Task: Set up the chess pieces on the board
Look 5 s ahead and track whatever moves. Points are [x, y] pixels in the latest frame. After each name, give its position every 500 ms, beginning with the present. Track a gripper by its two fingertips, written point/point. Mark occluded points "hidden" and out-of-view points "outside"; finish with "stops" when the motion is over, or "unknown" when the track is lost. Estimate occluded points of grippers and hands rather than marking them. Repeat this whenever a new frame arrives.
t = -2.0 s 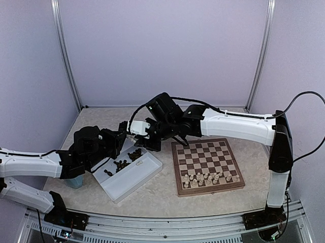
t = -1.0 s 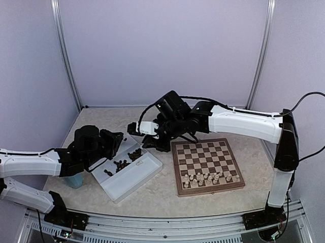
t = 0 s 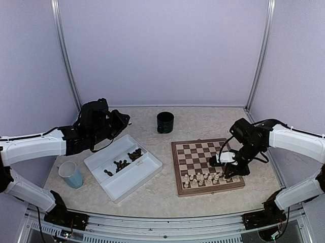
white chess pawn: [129, 124] [130, 125] [131, 126] [131, 127] [131, 128] [132, 128] [146, 127] [166, 137] [170, 143] [173, 147] [175, 145]
robot's left gripper: [127, 118]/[128, 117] [127, 120]/[128, 118] [128, 121]/[129, 119] [128, 121]/[130, 120] [129, 122]/[130, 120] [130, 122]/[131, 121] [146, 122]/[147, 121] [169, 132]/[169, 132] [177, 141]/[177, 141] [178, 142]/[178, 142] [179, 139]/[179, 139]
robot's right gripper: [226, 177]/[226, 175] [225, 176]/[224, 174] [224, 178]/[224, 176] [223, 178]/[223, 176] [222, 179]/[222, 177] [224, 182]/[223, 176] [215, 149]/[215, 142] [183, 135]/[181, 129] [178, 141]/[175, 133] [178, 145]/[175, 138] [179, 145]/[176, 137]

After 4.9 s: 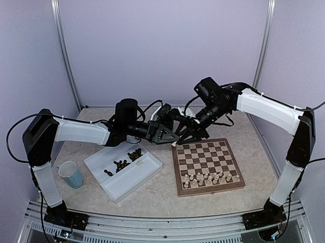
white chess pawn: [174, 144] [180, 150] [182, 164] hidden [180, 166] [180, 166] [190, 163] [207, 159] [224, 165] [227, 173] [227, 173]
robot's left gripper: [178, 139]/[178, 139] [183, 137]/[185, 137] [184, 160]/[185, 161] [182, 160]/[185, 164] [165, 120]/[174, 124] [136, 124]/[145, 124] [136, 123]/[145, 123] [137, 124]/[145, 124] [146, 120]/[154, 120] [149, 123]/[157, 123] [148, 124]/[156, 125]
robot's right gripper: [178, 145]/[175, 137] [206, 149]/[203, 135] [207, 148]/[206, 132] [205, 147]/[206, 131] [195, 147]/[197, 135] [182, 166]/[181, 158] [181, 168]/[180, 164] [190, 165]/[189, 163] [226, 165]/[226, 163] [228, 172]/[228, 169] [228, 174]/[228, 170]

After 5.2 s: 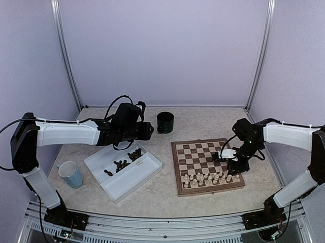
white chess pawn: [139, 163] [139, 163] hidden hidden hidden [139, 175] [131, 180] hidden hidden hidden hidden
robot's left gripper: [144, 129]/[153, 129] [136, 153]/[143, 155] [141, 161]/[148, 164] [142, 160]/[150, 164] [146, 158]/[154, 162] [144, 163]/[152, 167] [127, 174]/[136, 175] [124, 178]/[134, 179] [118, 183]/[126, 184] [125, 181]/[128, 182] [143, 150]/[146, 151]
robot's right gripper: [229, 175]/[228, 169] [227, 163]/[226, 156] [224, 160]/[223, 153] [222, 162]/[221, 155] [220, 162]/[220, 156] [220, 162]/[219, 156] [219, 163]/[218, 156] [217, 164]/[217, 157] [215, 166]/[214, 159] [213, 166]/[212, 156] [208, 111]/[215, 100]

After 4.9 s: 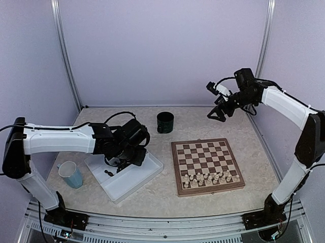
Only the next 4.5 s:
white chess pawn: hidden [167, 139] [173, 143] [173, 143] [174, 143] [214, 150] [233, 169] [233, 171] stops
robot's left gripper: [138, 156]/[141, 157] [164, 141]/[167, 143] [171, 145]/[173, 147] [173, 144]/[175, 146] [170, 142]/[175, 147] [164, 138]/[172, 144] [165, 133]/[172, 139] [165, 134]/[173, 139] [165, 135]/[173, 140] [142, 117]/[159, 123]
robot's right gripper: [208, 117]/[215, 104] [186, 129]/[186, 125] [179, 139]/[178, 137] [174, 144]/[173, 143] [174, 143]/[174, 143] [215, 146]/[216, 145] [234, 168]/[234, 167] [233, 169]/[234, 167] [233, 172]/[234, 168] [229, 131]/[235, 121]

